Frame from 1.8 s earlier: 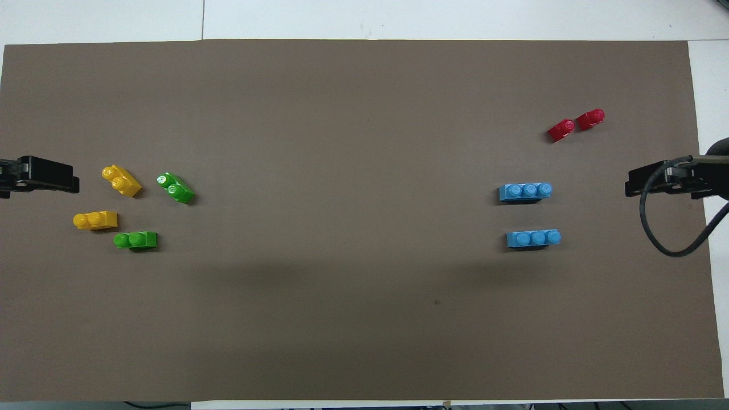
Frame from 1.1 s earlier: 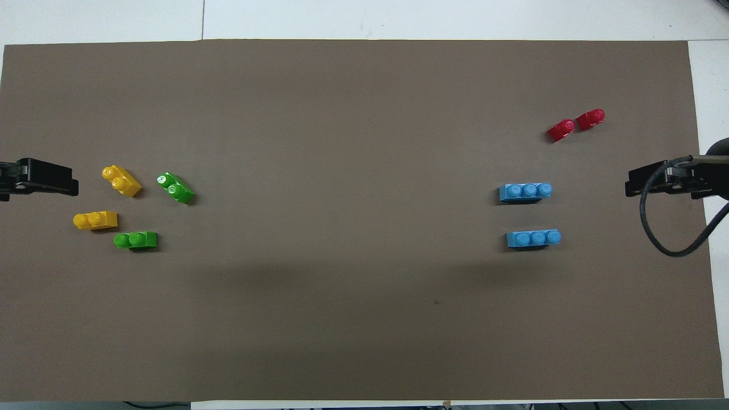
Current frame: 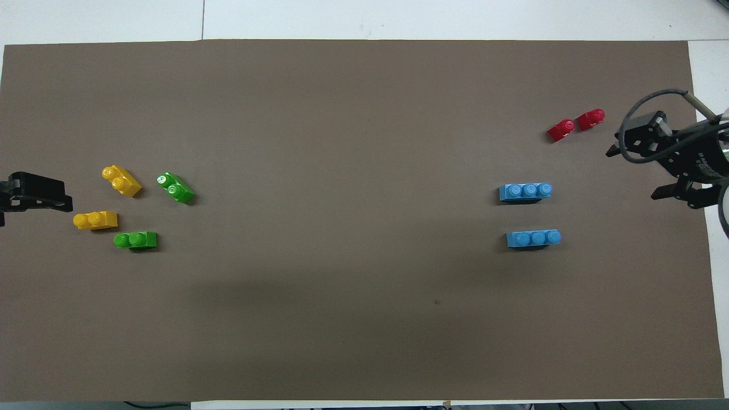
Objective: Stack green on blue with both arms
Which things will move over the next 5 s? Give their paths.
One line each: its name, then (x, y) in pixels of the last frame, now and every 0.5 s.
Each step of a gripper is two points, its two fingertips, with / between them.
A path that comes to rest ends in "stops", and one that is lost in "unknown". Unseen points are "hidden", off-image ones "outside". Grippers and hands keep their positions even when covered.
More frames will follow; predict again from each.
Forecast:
green brick: (175, 188) (175, 188) (175, 188) (175, 188) (175, 188) (175, 189) (170, 180) (160, 169) (169, 160) (169, 160) (165, 168)
long blue brick: (525, 191) (525, 191) (525, 191) (525, 191) (525, 191) (525, 191) (525, 191) (525, 191) (524, 189) (511, 182) (468, 178)
robot's left gripper: (64, 204)/(0, 219) (109, 190)/(64, 224) (151, 180)/(119, 215) (166, 171)/(140, 204) (175, 165)/(153, 198) (175, 173)/(162, 192) (171, 172)/(163, 184) (157, 155)/(148, 168) (153, 149)/(144, 164) (159, 148)/(155, 167) (160, 159)/(157, 179)
robot's right gripper: (657, 191)/(614, 152) (606, 197)/(589, 147) (579, 193)/(571, 146) (563, 196)/(558, 153) (551, 199)/(546, 158) (544, 202)/(539, 162) (541, 205)/(537, 166) (537, 206)/(533, 171) (531, 198)/(528, 183) (528, 186)/(526, 170) (452, 193)/(450, 176)

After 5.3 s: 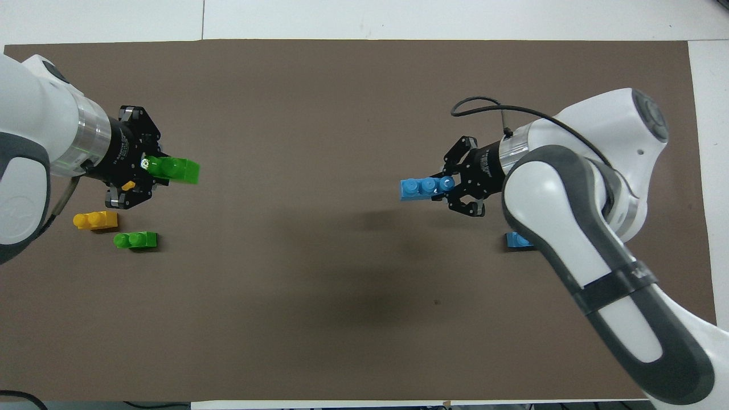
green brick: (172, 170) (256, 187) (313, 201) (332, 210) (336, 214) (336, 212) (344, 219) stops
long blue brick: (427, 187) (373, 210) (357, 221) stops
robot's left gripper: (185, 163)/(183, 184) (241, 171)/(240, 192) (307, 193)/(307, 212) (322, 202)/(323, 219) (324, 207)/(324, 222) (326, 203)/(327, 218) (333, 212)/(333, 227) (333, 213)/(334, 228) (331, 208)/(331, 240) (307, 186)/(301, 229) (258, 163)/(237, 205)
robot's right gripper: (411, 204)/(410, 187) (383, 219)/(383, 203) (364, 228)/(364, 213) (363, 230)/(363, 215) (362, 229)/(362, 215) (361, 229)/(361, 215) (361, 229)/(361, 215) (361, 230)/(361, 215) (361, 229)/(361, 215) (363, 238)/(362, 211) (379, 234)/(379, 195)

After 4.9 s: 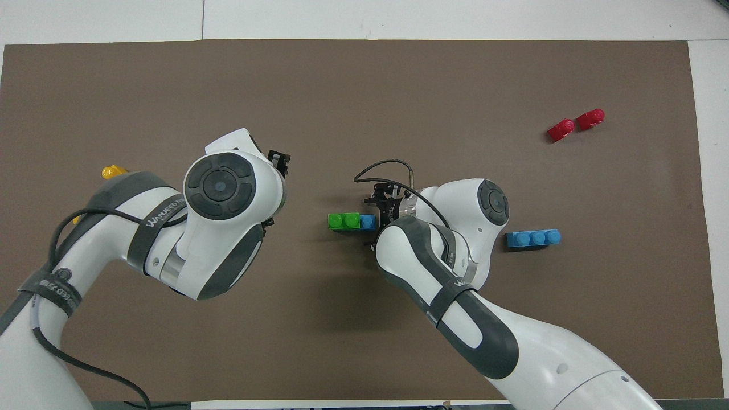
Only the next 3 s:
robot's left gripper: (268, 167)/(251, 210) (199, 144)/(166, 182) (123, 147)/(70, 172) (83, 157)/(22, 173) (85, 166)/(21, 181) (77, 177)/(10, 193) (77, 179)/(10, 194)
robot's right gripper: (371, 239)/(372, 200) (444, 216)/(438, 174) (560, 187)/(532, 146) (645, 179)/(591, 157) (701, 188)/(636, 185) (713, 188)/(649, 184) (717, 188)/(652, 185)

